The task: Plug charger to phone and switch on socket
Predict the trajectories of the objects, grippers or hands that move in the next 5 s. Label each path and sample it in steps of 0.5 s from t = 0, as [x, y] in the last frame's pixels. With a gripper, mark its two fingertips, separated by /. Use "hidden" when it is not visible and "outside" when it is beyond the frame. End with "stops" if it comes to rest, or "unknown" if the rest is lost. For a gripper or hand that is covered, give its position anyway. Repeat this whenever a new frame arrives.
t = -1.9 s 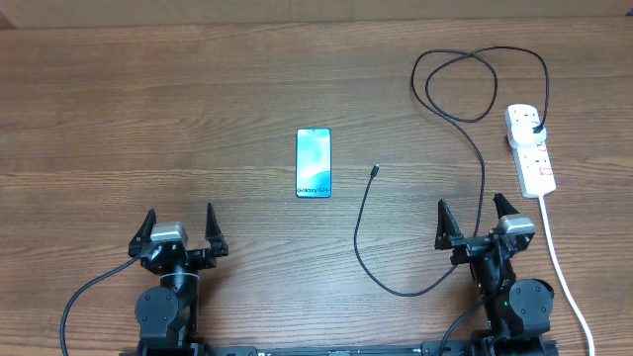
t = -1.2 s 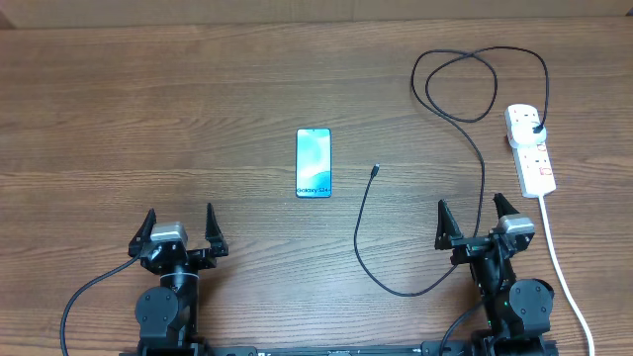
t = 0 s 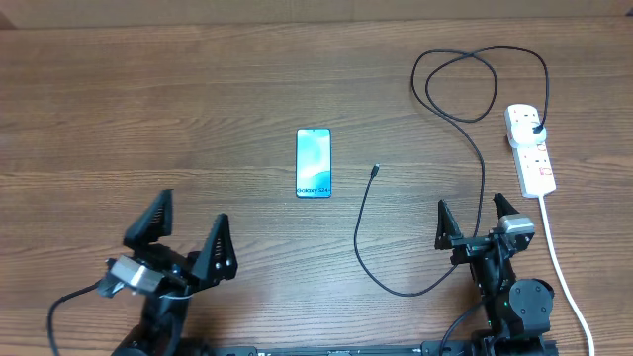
robot's left gripper: [176, 194]/[228, 220] [177, 145]/[234, 148] [212, 133]/[266, 129] [257, 135]/[309, 126] [262, 133]/[316, 122] [286, 147]/[334, 139] [293, 155]/[339, 148] stops

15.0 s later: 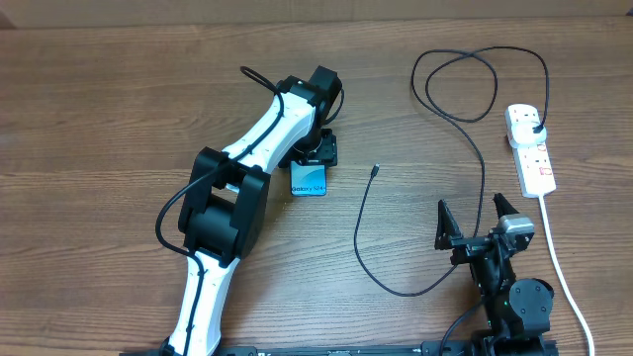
blue-screen Galaxy smartphone: [309, 161] [311, 159] [311, 159] [310, 159] [309, 156] [311, 151] [320, 142] [326, 122] [319, 106] [314, 104] [313, 104]
robot's left gripper: [293, 164]/[323, 162] [290, 163]/[327, 160] [291, 162]/[327, 159] [295, 161]/[323, 159] [295, 163]/[323, 160] [293, 156]/[320, 147] [314, 152]/[334, 134] [321, 130]/[330, 103] [316, 117]/[319, 87] [310, 118]/[312, 86] [310, 118]/[312, 86]

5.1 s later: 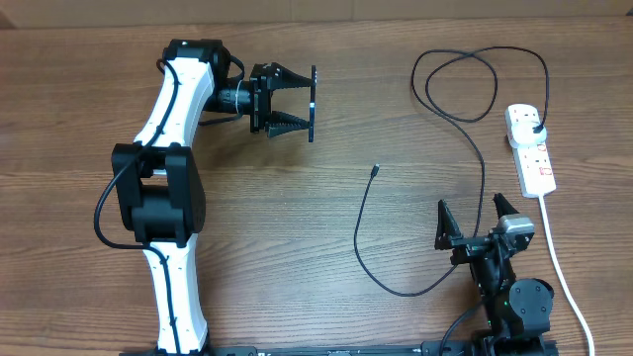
robot's right gripper: [443, 201]/[495, 195] [443, 201]/[495, 195] [443, 201]/[495, 195] [443, 201]/[495, 195] [443, 201]/[495, 195] [434, 205]/[482, 194] [408, 230]/[431, 209] [429, 227]/[467, 223] [412, 204]/[453, 211] [395, 191]/[419, 201] [394, 167]/[425, 176]

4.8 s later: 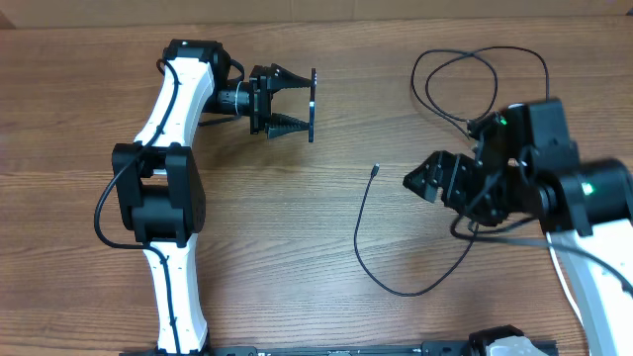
robot's right gripper: [407, 182]/[446, 197] [367, 131]/[397, 138] [328, 119]/[359, 122] [300, 120]/[337, 118] [299, 120]/[334, 119] [301, 117]/[330, 116] [301, 115]/[330, 114] [304, 114]/[326, 114] [306, 116]/[323, 116] [308, 114]/[320, 114] [309, 114]/[318, 113]

